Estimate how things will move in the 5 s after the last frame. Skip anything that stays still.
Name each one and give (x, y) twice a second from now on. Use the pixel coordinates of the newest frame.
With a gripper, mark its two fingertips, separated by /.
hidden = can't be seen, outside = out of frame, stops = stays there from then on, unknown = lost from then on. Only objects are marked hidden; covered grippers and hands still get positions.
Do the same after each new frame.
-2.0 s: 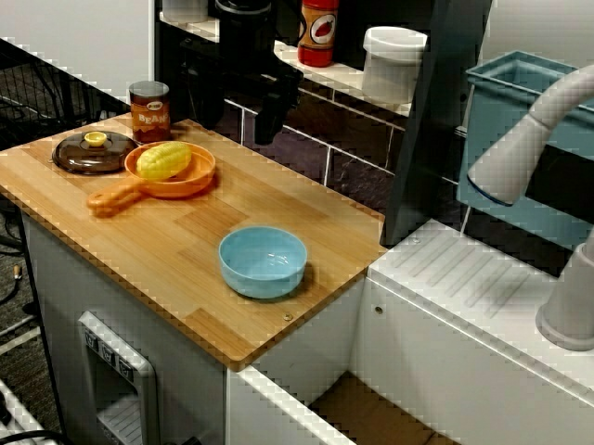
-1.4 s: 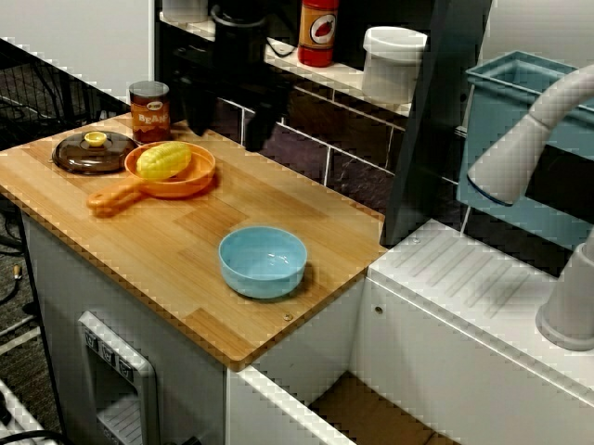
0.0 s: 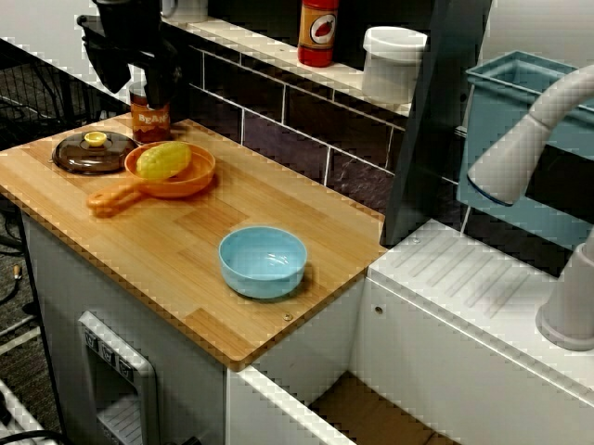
yellow toy corn cob: (164, 160) (164, 160) (165, 160) (166, 161) (166, 161) (166, 161) (164, 161) (159, 161) (155, 161) (146, 103) (156, 90)
black robot gripper: (114, 90)/(157, 106) (125, 108)/(169, 112) (145, 134)/(189, 139) (148, 146)/(193, 155) (140, 146)/(186, 156) (133, 149)/(179, 159) (133, 159)/(180, 169) (134, 161)/(174, 172) (131, 162)/(170, 172) (116, 103)/(160, 113) (125, 91)/(170, 100)

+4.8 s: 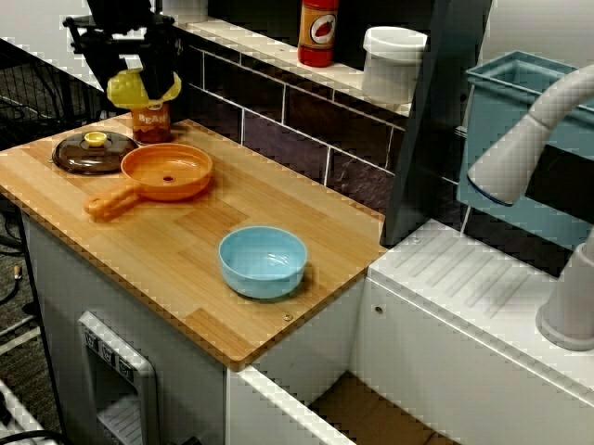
yellow toy corn cob: (143, 88) (176, 93) (213, 112) (248, 157) (249, 188) (242, 212) (239, 229) (239, 234) (239, 238) (242, 241) (247, 244)
black robot gripper: (112, 90)/(157, 98) (145, 93)/(190, 104) (180, 113)/(226, 125) (217, 158)/(262, 174) (219, 187)/(261, 208) (211, 209)/(252, 233) (208, 223)/(246, 251) (209, 228)/(247, 257) (211, 229)/(253, 258) (213, 229)/(259, 259) (212, 220)/(259, 247)

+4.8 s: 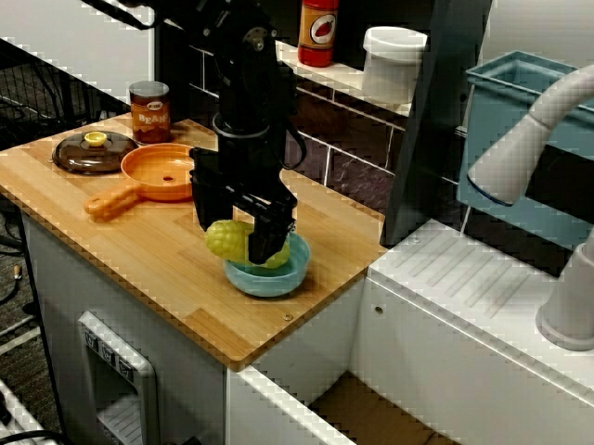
black robot gripper: (213, 231)/(260, 261) (210, 205)/(258, 226) (193, 181)/(241, 197) (155, 161)/(201, 176) (130, 154)/(173, 172) (109, 153)/(148, 176) (87, 164)/(124, 186) (78, 175)/(116, 192) (80, 185)/(118, 197) (79, 191)/(117, 203) (78, 197)/(116, 210)

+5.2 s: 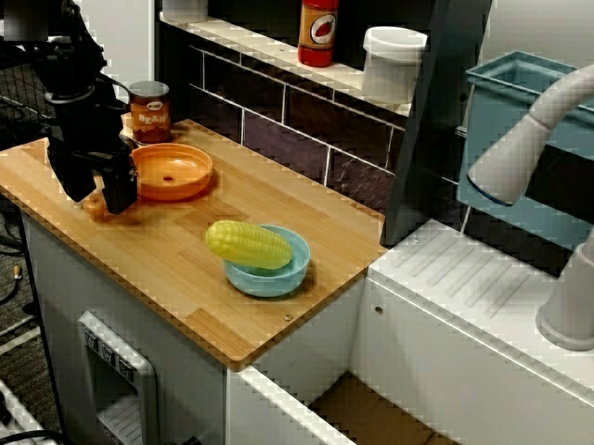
orange frying pan: (158, 177) (155, 176) (152, 176) (158, 164) (168, 145) (187, 132) (191, 130) (191, 132) (192, 141) (189, 148) (189, 152)
black robot gripper: (79, 199)/(117, 212) (81, 203)/(112, 214) (83, 207)/(108, 216) (90, 196)/(112, 204) (100, 176)/(123, 184) (118, 169)/(140, 179) (122, 171)/(144, 184) (122, 174)/(143, 190) (120, 182)/(142, 200) (114, 187)/(136, 203) (110, 184)/(131, 197)

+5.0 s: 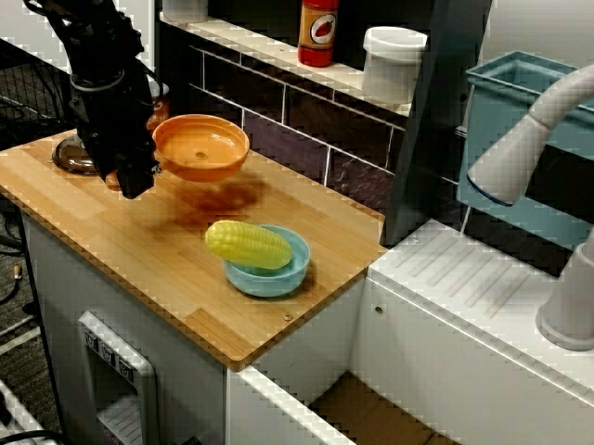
orange frying pan: (189, 152) (185, 142) (185, 134) (187, 122) (189, 108) (192, 92) (196, 71) (214, 69) (248, 75) (278, 88) (284, 64)
black robot gripper: (110, 184)/(131, 197) (110, 177)/(129, 188) (108, 170)/(127, 181) (108, 157)/(128, 167) (109, 143)/(129, 152) (110, 127)/(130, 136) (113, 105)/(133, 115) (126, 101)/(145, 111) (152, 107)/(172, 117) (174, 119)/(193, 132) (175, 106)/(197, 119)

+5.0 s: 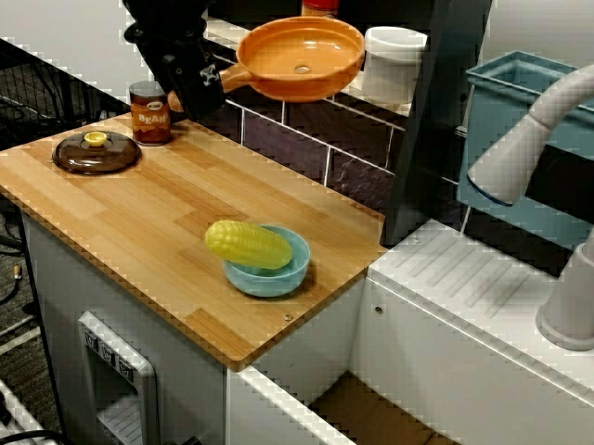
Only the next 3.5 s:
orange frying pan: (284, 64) (277, 60) (271, 56) (258, 67) (240, 71) (219, 61) (198, 44) (177, 27)
black robot gripper: (175, 106)/(197, 119) (173, 105)/(196, 119) (171, 103)/(195, 119) (163, 106)/(185, 120) (149, 104)/(170, 117) (130, 92)/(150, 101) (108, 73)/(128, 77) (86, 55)/(106, 54)

